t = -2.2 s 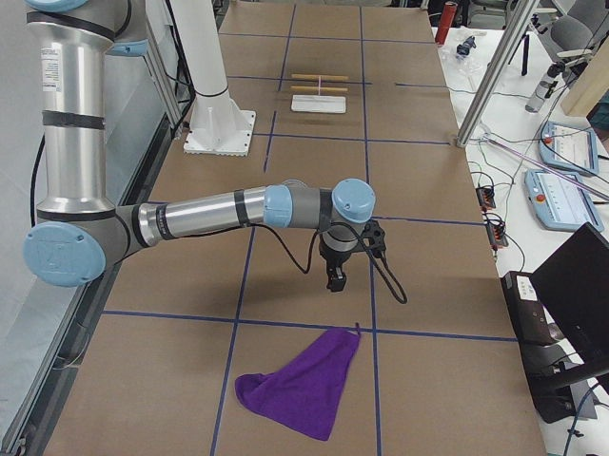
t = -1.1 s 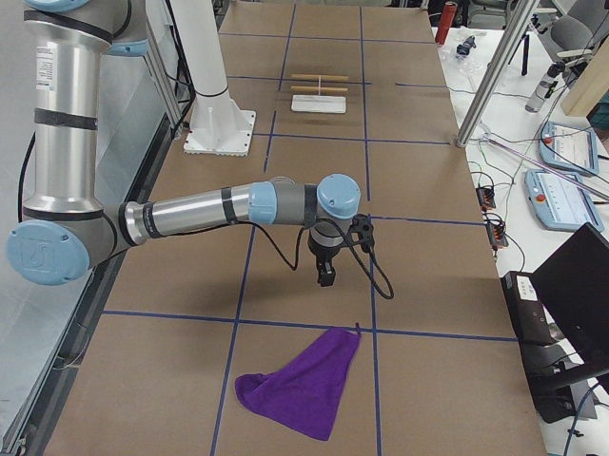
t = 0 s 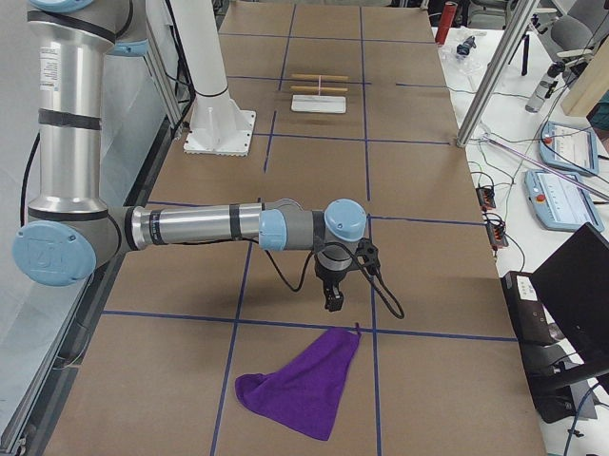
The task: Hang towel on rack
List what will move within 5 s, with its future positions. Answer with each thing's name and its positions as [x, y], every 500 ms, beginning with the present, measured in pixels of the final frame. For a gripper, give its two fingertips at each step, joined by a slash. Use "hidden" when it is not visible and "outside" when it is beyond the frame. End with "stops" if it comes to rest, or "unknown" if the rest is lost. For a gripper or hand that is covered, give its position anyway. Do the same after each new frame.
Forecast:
purple towel: [305, 386] [305, 386] [305, 386] [305, 386] [305, 386] [313, 370] [321, 293] [326, 198] [322, 140] [323, 111] [326, 106]
robot's left gripper: outside outside outside outside outside outside outside [361, 6]/[360, 10] [349, 33]/[352, 33] [334, 61]/[344, 59] [329, 72]/[347, 71]
robot's right gripper: [320, 277]/[329, 306] [325, 312]/[333, 335] [327, 324]/[333, 343] [329, 323]/[337, 347] [330, 333]/[333, 344] [338, 324]/[339, 325] [339, 253]/[340, 253] [329, 159]/[329, 159] [321, 92]/[321, 93] [322, 77]/[322, 78] [332, 68]/[332, 69]

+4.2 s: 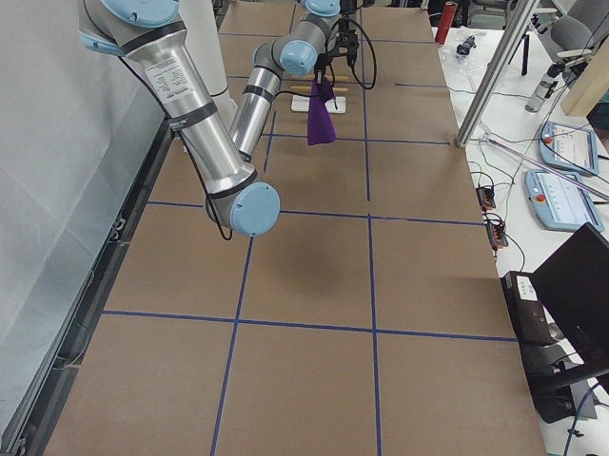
purple towel: [321, 114] [324, 109] [327, 104] [331, 99] [330, 97] [330, 98] [331, 100] [330, 100] [323, 97] stops
robot's left gripper: [344, 48]/[349, 47] [331, 69]/[345, 67] [328, 72]/[348, 70] [327, 71]/[349, 69] [327, 74]/[344, 72] [334, 75]/[335, 75] [334, 75]/[335, 75] [330, 74]/[331, 74] [316, 73]/[316, 73] [314, 61]/[314, 60] [320, 60]/[320, 60]
robot's right gripper: [319, 84]/[319, 84] [326, 73]/[326, 73] [335, 65]/[335, 66] [336, 61]/[336, 61] [336, 59]/[336, 60] [336, 58]/[336, 59] [338, 52]/[334, 65] [340, 53]/[333, 77] [347, 72]/[341, 97] [348, 77]/[343, 101] [348, 79]/[342, 103]

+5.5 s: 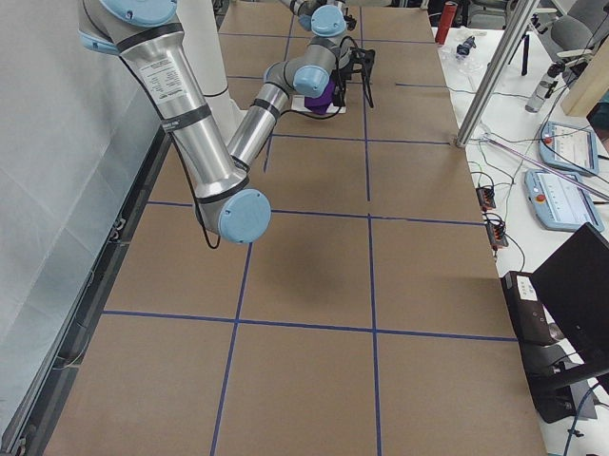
robot's left gripper: [322, 63]/[323, 63] [329, 61]/[331, 60] [353, 47]/[351, 47] [365, 23]/[359, 28] outside/[356, 0] outside outside outside outside stops
robot's right gripper: [348, 82]/[342, 106] [352, 84]/[346, 109] [367, 124]/[363, 149] [375, 208]/[379, 236] [357, 283]/[367, 316] [340, 292]/[348, 326] [342, 278]/[350, 310] stops

